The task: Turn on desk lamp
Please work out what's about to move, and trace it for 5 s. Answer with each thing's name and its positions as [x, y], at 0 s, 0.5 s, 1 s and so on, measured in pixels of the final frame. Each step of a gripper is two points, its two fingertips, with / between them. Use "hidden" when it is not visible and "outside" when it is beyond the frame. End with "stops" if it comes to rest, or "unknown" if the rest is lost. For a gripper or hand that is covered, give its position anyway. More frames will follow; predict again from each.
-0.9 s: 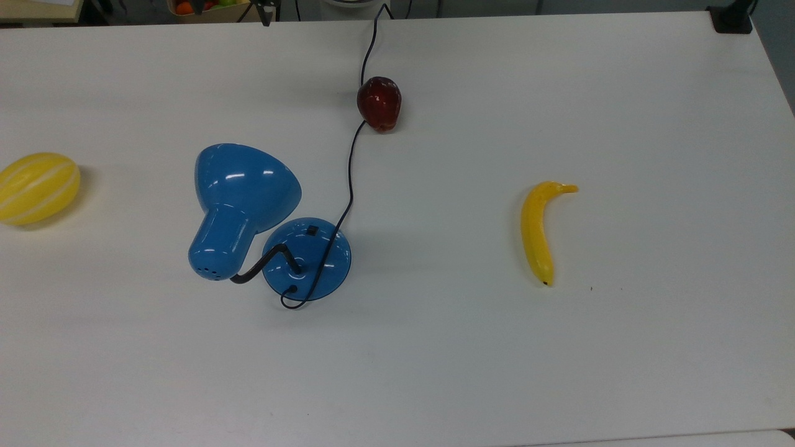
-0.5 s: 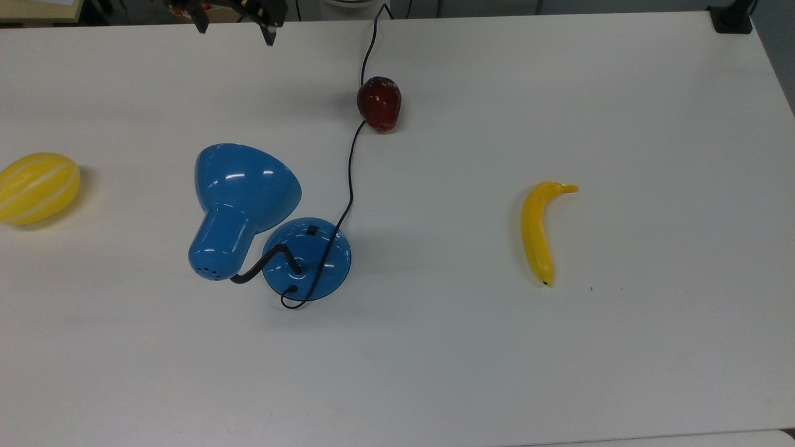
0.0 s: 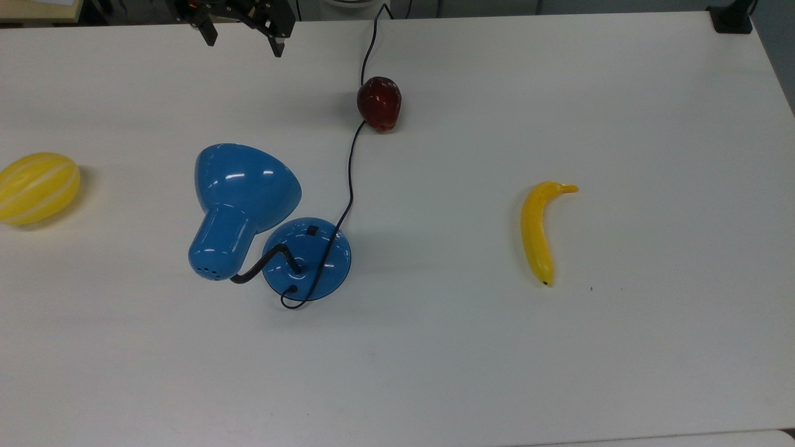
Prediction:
gripper: [218, 43]/[278, 53] [216, 55]/[271, 64] [241, 99]/[244, 100] [267, 166]/[268, 166] [288, 208]/[288, 208] [303, 217]/[304, 217] [313, 227]/[314, 227] [313, 230]/[313, 231] [312, 234]/[312, 234] [311, 238]/[312, 238] [306, 232]/[307, 232]

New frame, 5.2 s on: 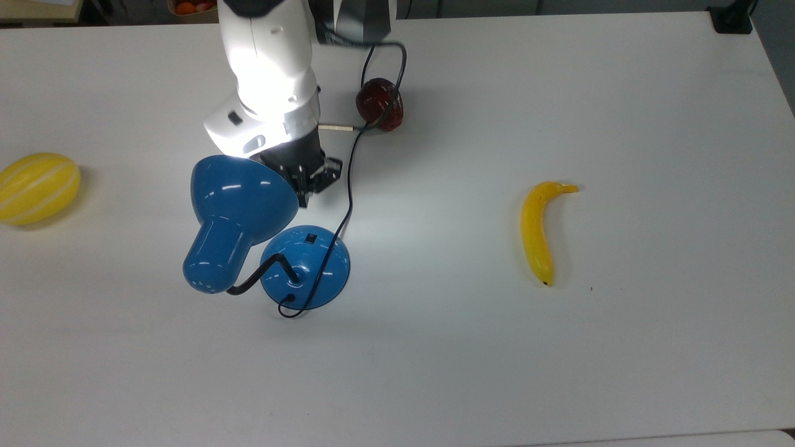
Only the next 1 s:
gripper: [304, 202]/[305, 202] [287, 102]/[299, 103] [254, 64]/[313, 72]

